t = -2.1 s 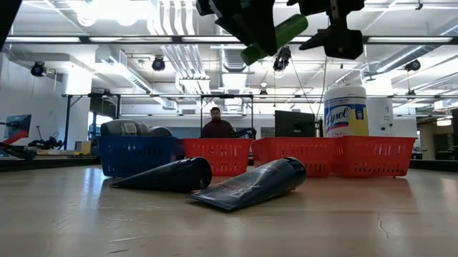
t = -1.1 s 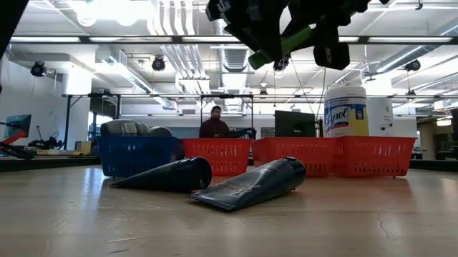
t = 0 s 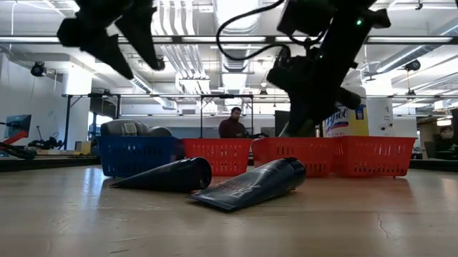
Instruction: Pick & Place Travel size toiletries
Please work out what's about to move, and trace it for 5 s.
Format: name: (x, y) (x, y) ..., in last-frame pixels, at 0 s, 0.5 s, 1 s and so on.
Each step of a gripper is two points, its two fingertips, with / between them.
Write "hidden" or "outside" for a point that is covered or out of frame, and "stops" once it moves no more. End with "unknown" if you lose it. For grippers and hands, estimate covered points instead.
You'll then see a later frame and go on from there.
small green bottle: (290, 141) (290, 161) stops
dark navy toiletry tube: (167, 176) (167, 176) (167, 173) (167, 167) (178, 146) (224, 78) (215, 121) (217, 165) stops
robot's left gripper: (134, 77)/(157, 68) (129, 98)/(131, 82) (188, 118)/(151, 114) (209, 187)/(183, 195) (220, 151)/(215, 149) (230, 81)/(240, 75) (216, 122)/(228, 115) (240, 93)/(254, 81) (243, 89)/(262, 77) (249, 99)/(276, 83) (252, 102)/(295, 71)
robot's right gripper: (291, 131)/(299, 132) (277, 112)/(296, 115) (324, 80)/(328, 86) (359, 72)/(365, 84) (360, 74)/(365, 83) (347, 60)/(356, 70) (344, 59)/(355, 70) (344, 59)/(356, 71) (349, 60)/(357, 71) (351, 61)/(356, 71) (354, 61)/(359, 73)

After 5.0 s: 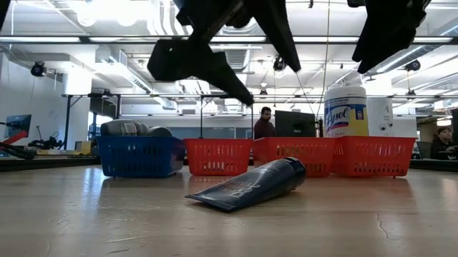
dark navy tube with lettering: (252, 184) (252, 184) (249, 185) (246, 151) (243, 109) (231, 132) (219, 155) (216, 160) stops
robot's left gripper: (252, 102)/(295, 71) (243, 147)/(290, 140) (255, 180)/(303, 183) (266, 184)/(287, 187) (249, 67)/(263, 62) (216, 124)/(227, 120) (207, 132)/(221, 129) (214, 61)/(227, 50) (225, 23)/(229, 7) (172, 47)/(175, 44) (159, 11)/(162, 10)
robot's right gripper: (354, 61)/(359, 73) (372, 72)/(374, 79) (374, 73)/(376, 79) (374, 73)/(376, 79) (370, 40)/(377, 55) (363, 51)/(373, 63) (361, 59)/(371, 69) (361, 11)/(362, 37) (272, 1)/(273, 29) (274, 43)/(285, 46) outside

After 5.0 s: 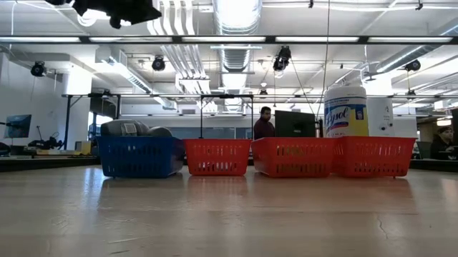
robot's left gripper: (159, 11)/(162, 10) (142, 5)/(145, 2) outside (52, 11)/(59, 11) (70, 58)/(75, 59) (69, 59)/(75, 59) (79, 75)/(84, 76) (77, 99)/(82, 98) stops
robot's right gripper: outside (320, 26)/(335, 32) (306, 42)/(324, 42) (304, 41)/(322, 47) (304, 43)/(320, 48) (305, 45)/(319, 48) (306, 45)/(318, 48) (305, 45)/(318, 48) (304, 45)/(320, 49) (302, 44)/(321, 49) outside/(305, 8)

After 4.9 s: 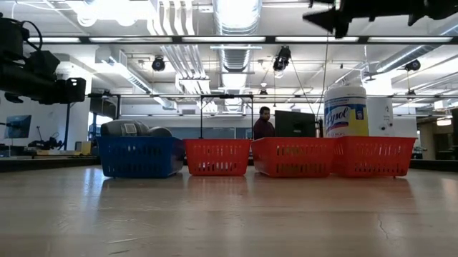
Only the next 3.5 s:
robot's right gripper: (296, 9)/(303, 26) outside (380, 30)/(400, 30) (381, 88)/(403, 91) (382, 97)/(407, 102) stops

